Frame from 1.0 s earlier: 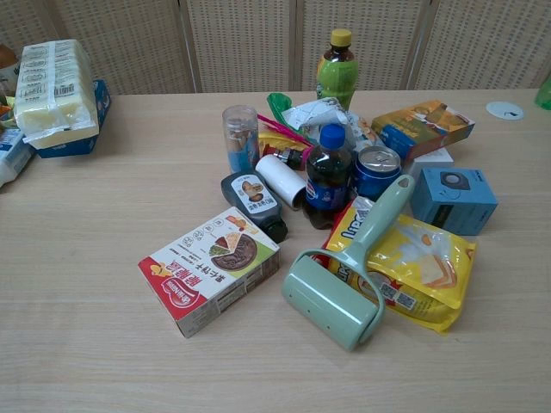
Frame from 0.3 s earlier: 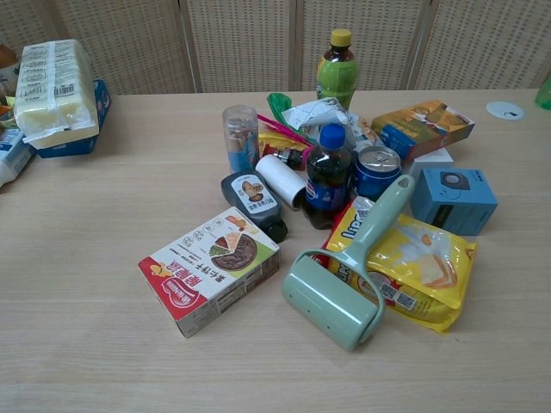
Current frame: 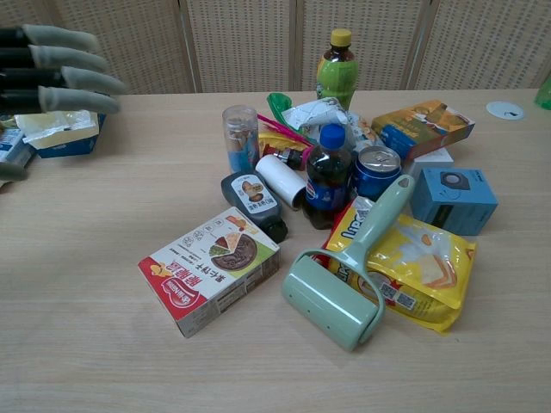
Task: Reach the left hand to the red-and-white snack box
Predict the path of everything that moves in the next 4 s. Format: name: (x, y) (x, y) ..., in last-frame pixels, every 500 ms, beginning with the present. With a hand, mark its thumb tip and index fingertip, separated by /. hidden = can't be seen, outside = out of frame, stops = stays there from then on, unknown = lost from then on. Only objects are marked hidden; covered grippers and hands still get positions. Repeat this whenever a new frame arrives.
red-and-white snack box: (209, 270) (209, 270) (209, 270) (209, 270) (213, 268) (213, 268) (217, 270) (219, 249) (208, 194)
five-fingered robot hand: (24, 174)/(118, 107) (118, 217)/(214, 206) (133, 235)/(227, 252) (157, 253)/(246, 287) (165, 255)/(244, 293) (164, 256)/(238, 297) (169, 261)/(233, 319) (166, 245)/(226, 297) (145, 197)/(222, 244)

